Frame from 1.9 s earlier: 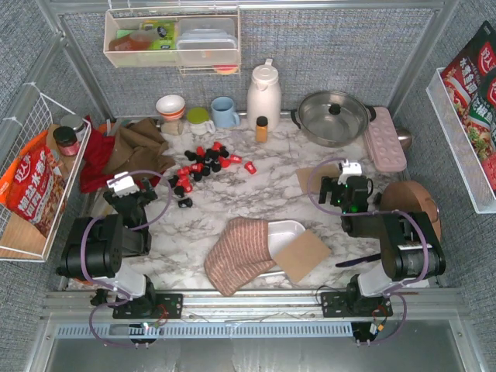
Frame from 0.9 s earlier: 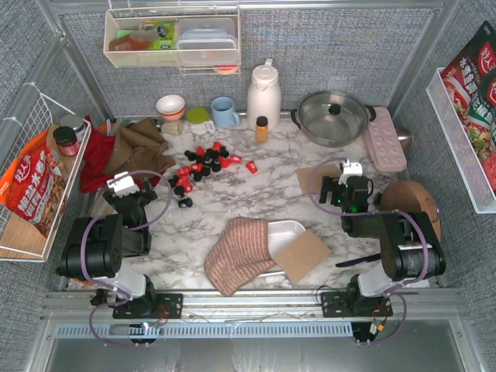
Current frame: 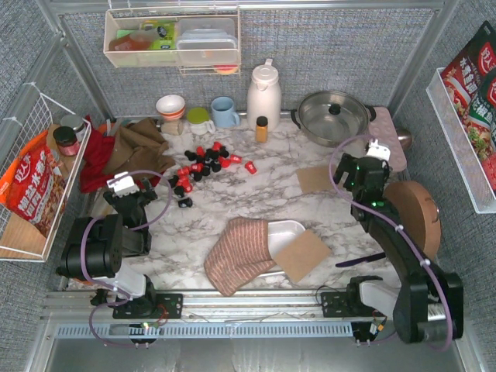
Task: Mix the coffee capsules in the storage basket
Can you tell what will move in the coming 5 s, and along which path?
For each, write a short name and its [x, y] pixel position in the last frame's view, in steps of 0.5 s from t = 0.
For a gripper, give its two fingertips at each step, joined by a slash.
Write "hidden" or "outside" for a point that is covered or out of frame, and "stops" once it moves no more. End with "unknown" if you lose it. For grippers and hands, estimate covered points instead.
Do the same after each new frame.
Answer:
square brown cardboard sheet: [302, 256] [302, 256] [302, 256] [302, 256] [302, 256] [302, 256] [302, 256] [300, 254] [304, 248] [309, 208] [310, 181]
robot's left gripper: [120, 191]/[145, 181] [121, 187]/[146, 177] [101, 155]/[130, 142] [111, 176]/[139, 164] [151, 184]/[175, 178] [145, 190]/[170, 183] stops
robot's right gripper: [341, 169]/[367, 177] [330, 164]/[359, 169] [322, 189]/[350, 192] [325, 211]/[352, 215] [318, 233]/[340, 239] [312, 239]/[331, 246] [315, 243]/[328, 248] [318, 242]/[325, 245] [324, 232]/[324, 232] [327, 189]/[327, 189] [322, 167]/[322, 167]

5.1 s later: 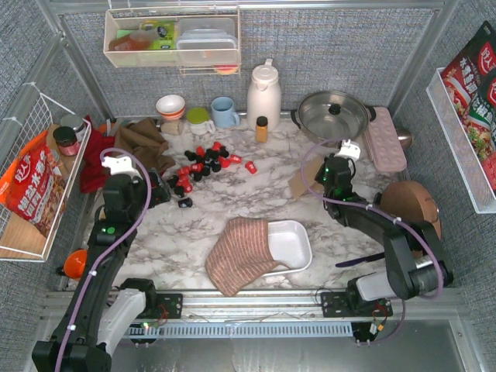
square brown cardboard sheet: [309, 177] [343, 177] [351, 178] stops
small brown cardboard sheet: [320, 178] [344, 177] [350, 174] stops
pink striped cloth: [239, 254] [239, 254] [239, 254] [239, 254] [239, 254] [239, 254] [239, 255] [239, 245] [238, 221] [256, 206] [266, 198]
robot's left gripper: [142, 192]/[168, 183] [143, 192]/[168, 184] [147, 194]/[172, 187] [176, 208]/[199, 206] [199, 248]/[220, 247] [202, 265]/[222, 262] [206, 263]/[218, 260] [218, 241]/[218, 241] [231, 194]/[231, 194] [258, 166]/[258, 166] [266, 170]/[266, 170]
robot's right gripper: [324, 165]/[324, 165] [362, 167]/[362, 167] [361, 150]/[381, 162] [324, 167]/[350, 170] [320, 189]/[345, 190] [319, 190]/[343, 192] [319, 191]/[344, 193] [320, 191]/[344, 193] [306, 187]/[329, 182] [272, 187]/[286, 169] [266, 177]/[267, 176]

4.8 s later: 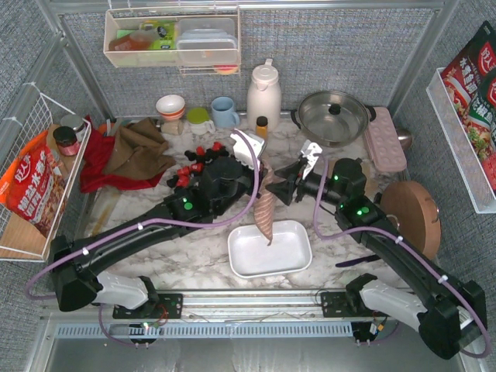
pink striped cloth: [264, 201] [270, 192] [319, 185] [334, 184] stops
white rectangular storage basket: [270, 249] [270, 249] [270, 249] [270, 249] [270, 249] [270, 249] [270, 249] [270, 249] [270, 244] [268, 235] [263, 234]
robot's left gripper: [265, 168]/[265, 168] [246, 169]/[265, 176] [195, 176]/[226, 182] [183, 192]/[212, 199] [199, 197]/[227, 205] [211, 212]/[238, 219] [227, 233]/[244, 237] [228, 243]/[241, 245] [234, 230]/[236, 231] [238, 204]/[239, 205] [234, 196]/[241, 199]
robot's right gripper: [266, 185]/[274, 173] [275, 171]/[275, 171] [329, 150]/[329, 150] [338, 160]/[338, 160] [329, 163]/[341, 167] [330, 161]/[353, 166] [315, 187]/[337, 185] [297, 196]/[316, 189] [273, 211]/[285, 197] [263, 217]/[269, 205] [270, 211]/[270, 211]

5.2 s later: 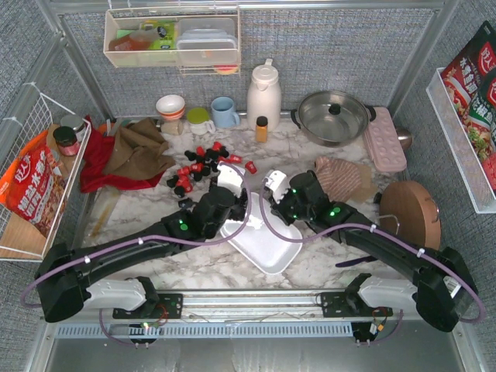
white rectangular storage basket: [261, 233] [283, 219] [291, 222] [289, 231] stops
black coffee capsule: [185, 203] hidden hidden hidden hidden hidden hidden hidden hidden [224, 204] [260, 211]
robot's left gripper: [227, 192]/[247, 198] [196, 196]/[225, 198] [187, 200]/[216, 198] [181, 203]/[209, 199] [171, 209]/[197, 200] [170, 214]/[193, 203] [172, 210]/[191, 203] [177, 204]/[192, 199] [181, 208]/[193, 204] [217, 199]/[227, 199] [269, 207]/[279, 213]
robot's right gripper: [272, 210]/[272, 210] [304, 209]/[304, 209] [315, 218]/[315, 218] [307, 230]/[316, 229] [310, 198]/[328, 197] [310, 195]/[328, 194] [305, 197]/[323, 195] [303, 198]/[321, 195] [302, 197]/[319, 195] [302, 199]/[319, 196] [306, 199]/[324, 197]

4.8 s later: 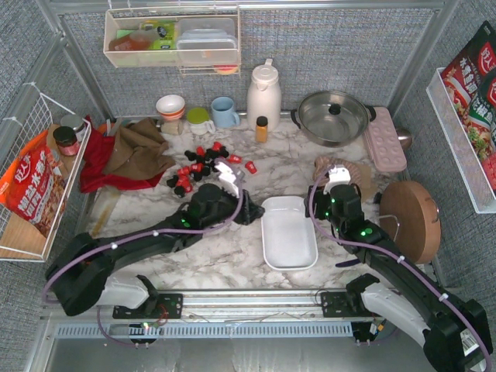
black coffee capsule: [260, 211] hidden [271, 219] [271, 219] [271, 219] [271, 219] [271, 219] [271, 219] [271, 219] hidden hidden
black coffee capsule: [179, 191] [179, 191] [179, 191] hidden hidden hidden hidden hidden [232, 193] [236, 199] [240, 204]
robot's left gripper: [254, 204]/[264, 208] [279, 209]/[289, 216] [249, 197]/[274, 205] [172, 205]/[195, 195] [161, 202]/[180, 193] [169, 191]/[183, 186] [175, 195]/[186, 191] [176, 189]/[186, 186] [216, 188]/[224, 190] [238, 201]/[242, 208] [239, 204]/[243, 211]
robot's right gripper: [305, 199]/[323, 197] [307, 198]/[325, 196] [305, 197]/[332, 196] [313, 196]/[340, 199] [312, 196]/[338, 199] [309, 197]/[333, 198] [285, 204]/[304, 197] [265, 219]/[279, 204] [257, 232]/[263, 209] [248, 218]/[255, 196] [239, 216]/[243, 197]

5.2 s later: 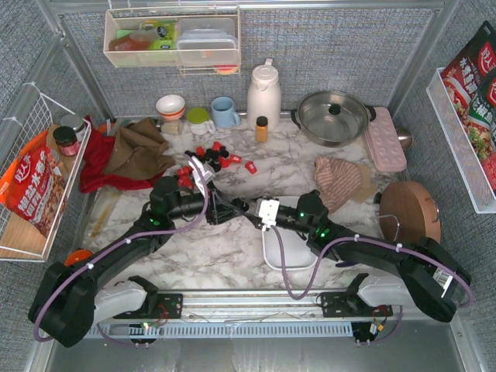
black coffee capsule: [241, 205] [250, 199] hidden hidden hidden hidden hidden hidden hidden hidden hidden
red coffee capsule: [189, 184] [189, 184] hidden hidden hidden [208, 184] [232, 196] [239, 200] [257, 196] hidden hidden
robot's left gripper: [240, 205]/[243, 212] [232, 195]/[243, 210] [183, 188]/[206, 182] [177, 190]/[194, 184] [183, 185]/[190, 182] [207, 180]/[212, 180] [230, 194]/[233, 197] [236, 198]/[238, 202] [223, 184]/[239, 195] [172, 192]/[194, 183] [170, 187]/[188, 178]
robot's right gripper: [239, 211]/[241, 199] [247, 205]/[250, 197] [275, 210]/[282, 201] [276, 216]/[288, 204] [272, 218]/[284, 206] [257, 222]/[267, 205] [237, 213]/[247, 191] [235, 206]/[239, 194] [249, 202]/[254, 193] [277, 215]/[288, 205] [273, 220]/[286, 209]

